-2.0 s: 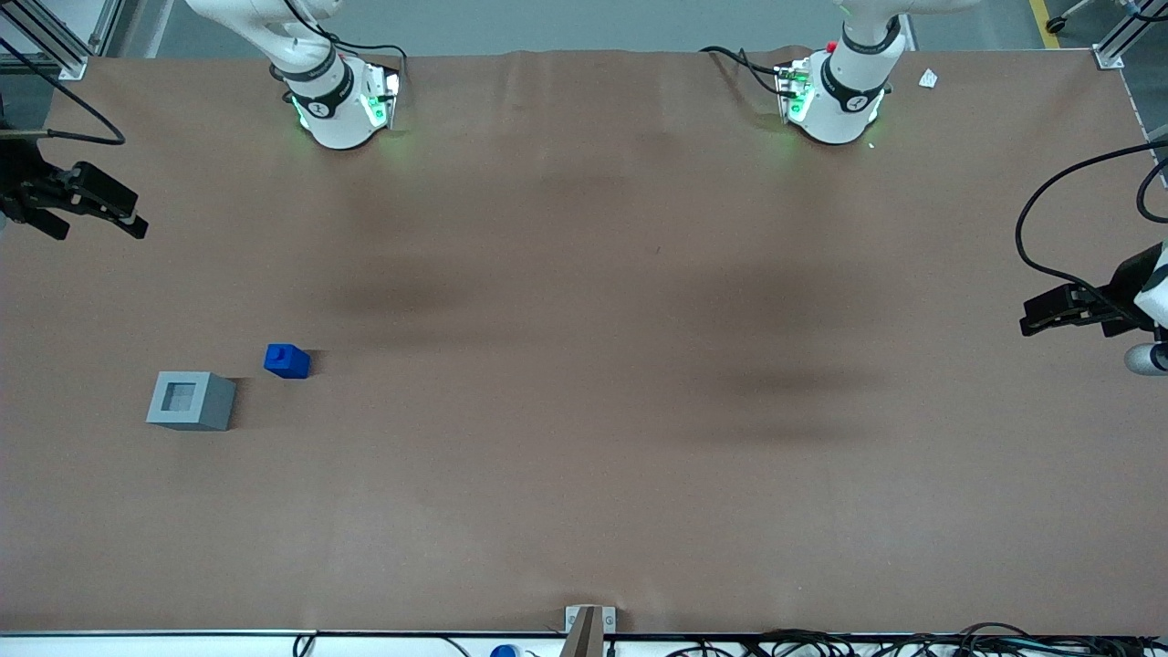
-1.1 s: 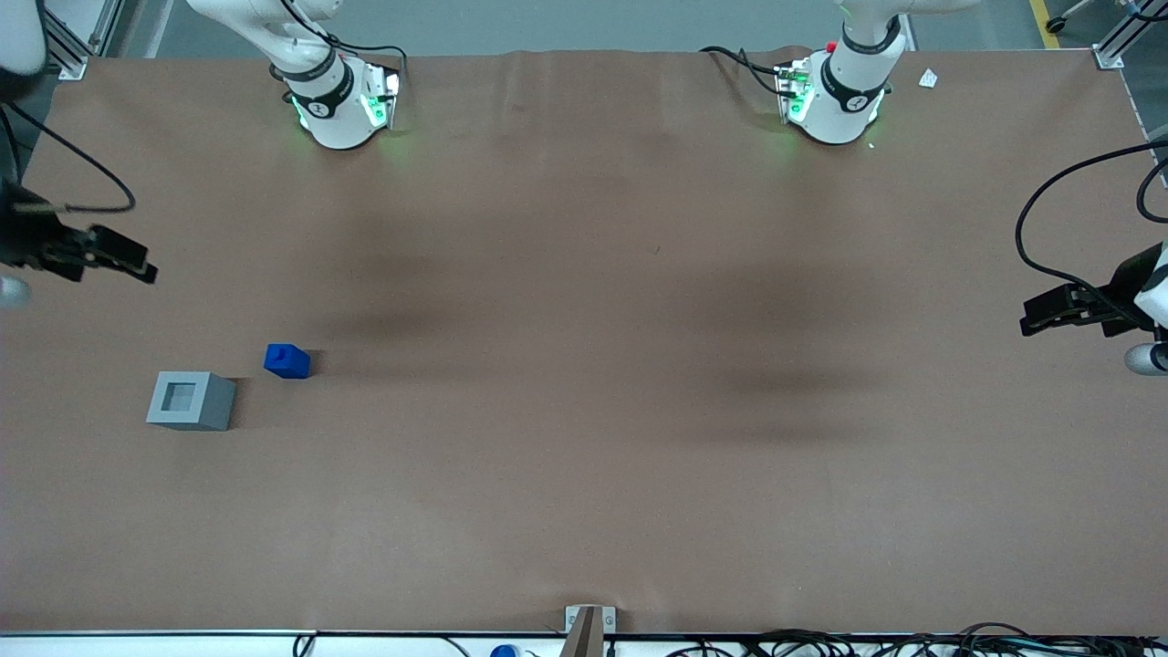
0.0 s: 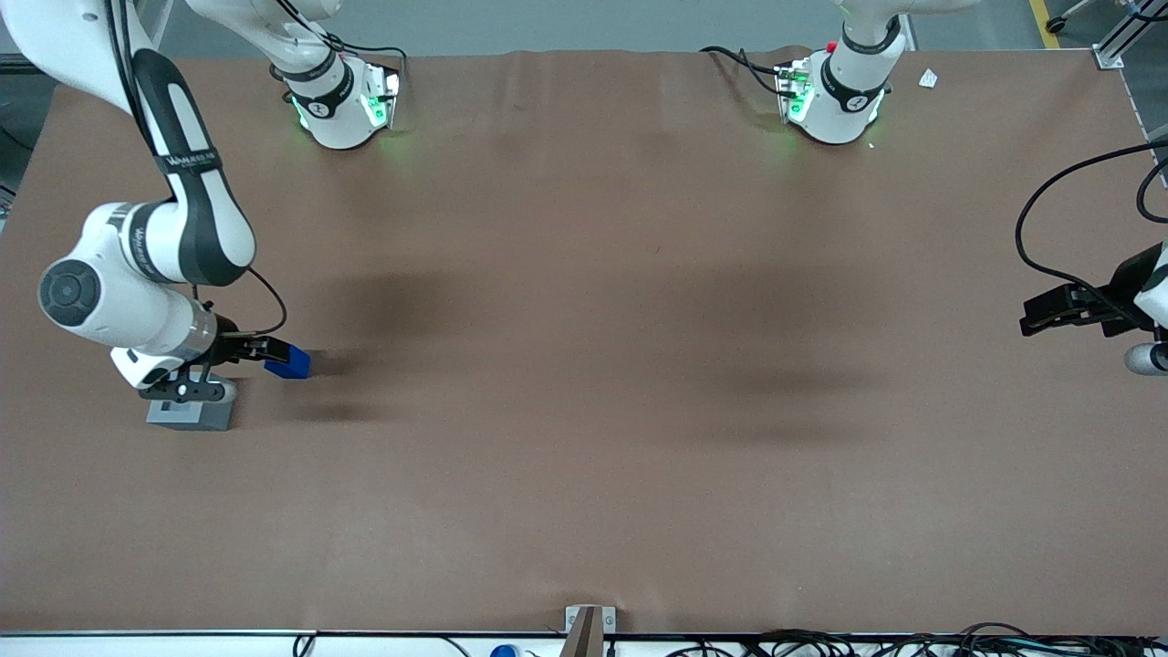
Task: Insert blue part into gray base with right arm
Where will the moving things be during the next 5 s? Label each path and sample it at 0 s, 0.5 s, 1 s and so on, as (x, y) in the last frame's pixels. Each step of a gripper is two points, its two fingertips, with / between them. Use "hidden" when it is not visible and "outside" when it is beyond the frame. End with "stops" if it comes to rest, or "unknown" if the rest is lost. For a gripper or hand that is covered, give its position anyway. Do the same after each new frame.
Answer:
blue part: (287, 361) (287, 361) (288, 363) (268, 366) (206, 385) (164, 402) stops
left gripper: (287, 361)/(290, 349) (297, 366)/(300, 354) (303, 360)/(305, 349) (279, 362)/(281, 352) (217, 383)/(220, 372) (175, 401)/(178, 390) (163, 398)/(167, 387) (168, 396)/(171, 385) stops

